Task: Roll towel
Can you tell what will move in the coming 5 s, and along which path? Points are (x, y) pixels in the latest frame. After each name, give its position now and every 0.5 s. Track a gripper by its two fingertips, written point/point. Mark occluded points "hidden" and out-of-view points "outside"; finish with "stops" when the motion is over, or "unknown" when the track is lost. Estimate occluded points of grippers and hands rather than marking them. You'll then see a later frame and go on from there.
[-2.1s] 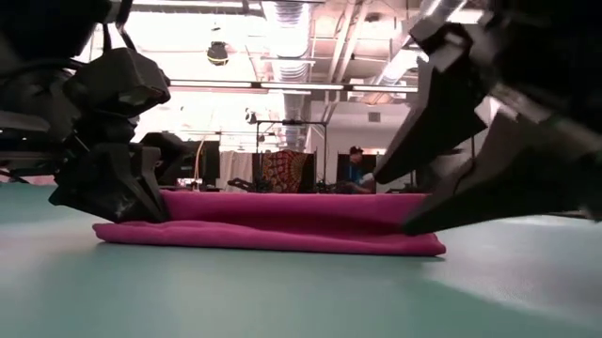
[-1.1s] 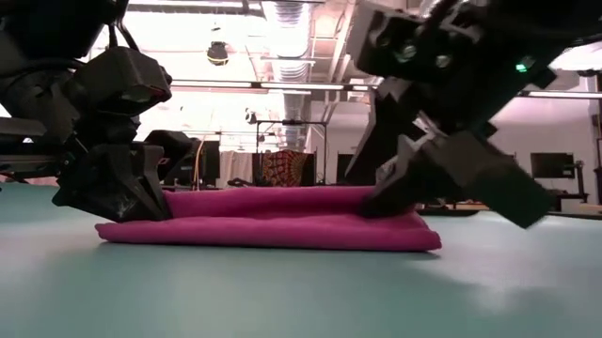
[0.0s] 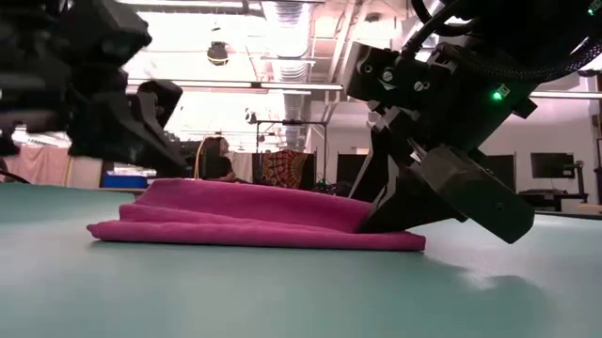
magenta towel: (250, 218) (275, 223) (292, 216) (288, 220) (279, 224) (287, 221) (284, 222) (280, 223) (272, 217) (271, 216) (284, 222)
robot's left gripper: (179, 166)/(179, 166) (188, 226)/(188, 226) (185, 236)/(185, 236) (185, 239)/(185, 239) (183, 241)/(183, 241) (180, 244)/(180, 244) (175, 248)/(175, 248) (172, 250)/(172, 250) (180, 209)/(180, 209) (203, 163)/(203, 163) (215, 231)/(215, 231)
robot's right gripper: (350, 259)/(344, 225) (347, 228)/(342, 194) (351, 146)/(335, 125) (354, 196)/(335, 173) (368, 256)/(350, 230) (366, 187)/(348, 171) (364, 261)/(347, 230) (388, 319)/(378, 289) (381, 303)/(380, 301) (375, 262)/(375, 261) (383, 252)/(383, 252)

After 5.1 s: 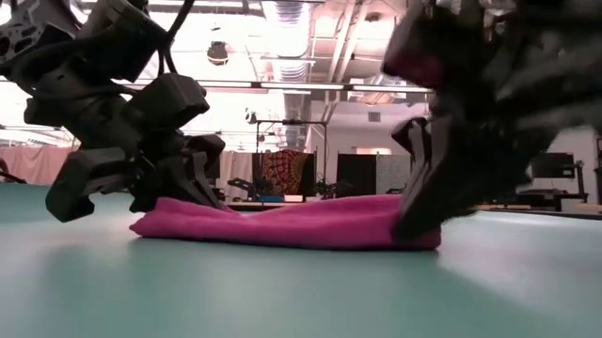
magenta towel: (287, 223) (296, 205) (300, 198) (295, 208) (297, 208) (298, 208) (299, 208) (283, 207) (266, 205) (254, 205) (237, 205)
robot's left gripper: (211, 237)/(211, 237) (203, 242)/(203, 242) (193, 246)/(193, 246) (211, 111)/(211, 111) (270, 117)/(270, 117) (310, 199)/(310, 199) (295, 238)/(295, 238) (276, 243)/(276, 243) (274, 240)/(274, 240) (235, 105)/(235, 105) (105, 82)/(101, 83)
robot's right gripper: (380, 241)/(380, 241) (378, 192)/(378, 193) (361, 167)/(361, 168) (378, 179)/(377, 180) (382, 182)/(381, 183) (392, 182)/(391, 183) (384, 189)/(384, 190) (390, 206)/(390, 206) (373, 235)/(374, 235) (367, 272)/(367, 271) (353, 265)/(353, 265)

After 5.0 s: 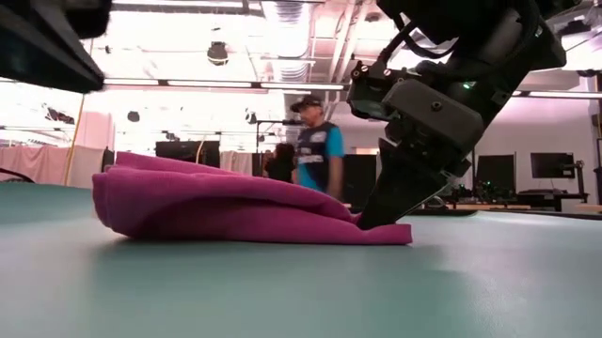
magenta towel: (237, 205) (237, 205) (235, 202) (235, 203) (235, 203) (236, 202) (237, 203) (233, 206) (225, 193) (222, 202) (224, 197)
robot's left gripper: (105, 82)/(101, 83) (106, 167)/(49, 209) (99, 119)/(45, 179) (113, 110)/(72, 170) (128, 121)/(85, 179) (154, 133)/(118, 187) (150, 154)/(129, 186) (113, 206)/(113, 207) (134, 123)/(134, 123) (128, 179)/(128, 179) (135, 163)/(135, 163)

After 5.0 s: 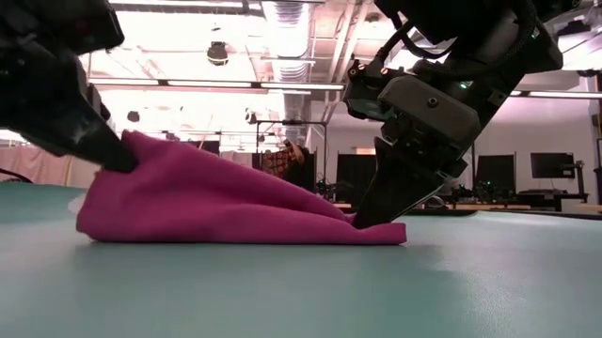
magenta towel: (224, 197) (229, 212) (238, 221) (242, 222) (252, 212) (246, 220) (225, 218) (201, 213) (199, 212) (205, 219) (211, 225)
robot's left gripper: (135, 163)/(135, 163) (129, 195)/(129, 195) (122, 231)/(122, 231) (114, 243)/(114, 243) (107, 247)/(107, 247) (107, 248)/(107, 248) (106, 249)/(106, 249) (62, 211)/(61, 211) (102, 84)/(94, 83) (164, 149)/(163, 150) (122, 235)/(122, 235)
robot's right gripper: (354, 267)/(355, 267) (354, 267)/(355, 267) (354, 267)/(354, 267) (344, 234)/(345, 233) (338, 186)/(340, 186) (348, 168)/(350, 167) (292, 183)/(293, 182) (285, 252)/(286, 252) (290, 258)/(291, 257) stops

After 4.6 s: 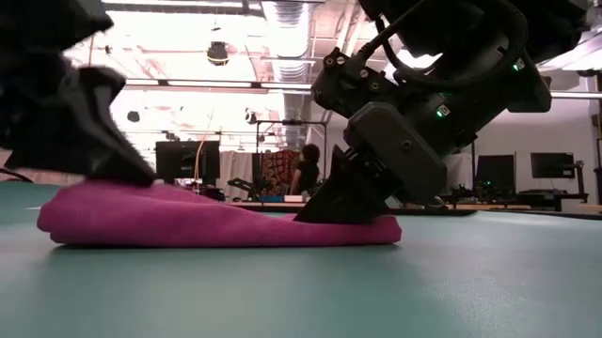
magenta towel: (207, 221) (213, 226) (213, 226) (209, 225) (205, 224) (202, 222) (200, 220) (199, 219) (200, 219) (208, 213) (222, 203)
robot's left gripper: (154, 174)/(154, 174) (118, 238)/(118, 238) (103, 252)/(103, 252) (95, 263)/(95, 263) (88, 269)/(88, 269) (90, 247)/(90, 247) (72, 126)/(72, 127) (76, 147)/(15, 157) (101, 206)/(36, 243) (105, 219)/(67, 250) (96, 233)/(94, 235)
robot's right gripper: (290, 261)/(291, 260) (283, 250)/(284, 248) (281, 103)/(283, 104) (296, 247)/(286, 212) (318, 285)/(305, 247) (322, 277)/(320, 272) (320, 274)/(319, 271) (319, 274)/(319, 271) (319, 275)/(319, 272) (320, 276)/(320, 274) (322, 267)/(321, 264)

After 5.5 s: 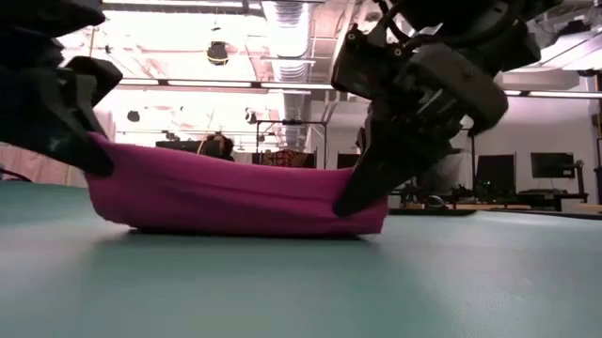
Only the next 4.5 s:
magenta towel: (235, 193) (242, 202) (249, 204) (248, 204) (242, 202) (233, 205) (224, 208) (217, 208) (213, 204) (216, 207)
robot's left gripper: (108, 172)/(107, 173) (128, 195)/(127, 195) (148, 214)/(147, 215) (166, 159)/(165, 159) (156, 189)/(155, 189) (142, 219)/(141, 219) (133, 224)/(132, 224) (115, 193)/(109, 193) (146, 98)/(146, 98) (178, 174)/(178, 174)
robot's right gripper: (330, 221)/(329, 221) (320, 208)/(320, 209) (319, 207)/(320, 208) (315, 204)/(315, 206) (305, 201)/(306, 202) (297, 212)/(299, 213) (293, 230)/(295, 231) (295, 236)/(297, 237) stops

